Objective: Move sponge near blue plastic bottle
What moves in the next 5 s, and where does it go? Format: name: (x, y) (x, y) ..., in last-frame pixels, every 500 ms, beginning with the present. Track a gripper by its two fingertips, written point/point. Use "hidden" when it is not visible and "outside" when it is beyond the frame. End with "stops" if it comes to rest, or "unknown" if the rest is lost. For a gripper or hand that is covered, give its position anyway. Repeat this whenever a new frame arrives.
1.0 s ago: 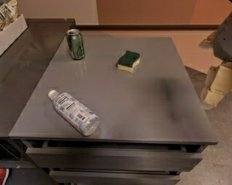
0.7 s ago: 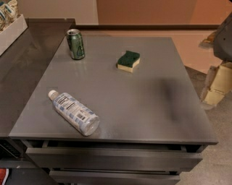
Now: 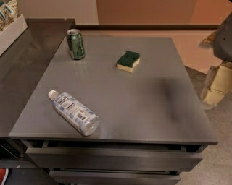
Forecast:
robot gripper: (205, 106)/(201, 45) (172, 94)/(183, 43) (148, 85)/(165, 43) (139, 82)/(157, 46) (133, 79)/(152, 48) (130, 77)/(148, 49) (125, 76)/(145, 51) (123, 74)/(142, 50) (122, 74)/(142, 51) (123, 71)/(137, 53) (124, 69)/(133, 54)

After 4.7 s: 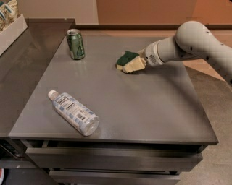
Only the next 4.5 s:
green and yellow sponge: (128, 62) (126, 61) (124, 63) (123, 68) (121, 77) (118, 87) (112, 93) (107, 95) (104, 94) (102, 94)
robot gripper: (124, 70)/(135, 54) (124, 68)/(132, 53) (124, 71)/(129, 55) (125, 77)/(128, 57) (125, 86)/(125, 64) (124, 97)/(121, 73) (118, 102)/(116, 78) (113, 104)/(111, 80) (110, 104)/(107, 80) (108, 104)/(105, 80)

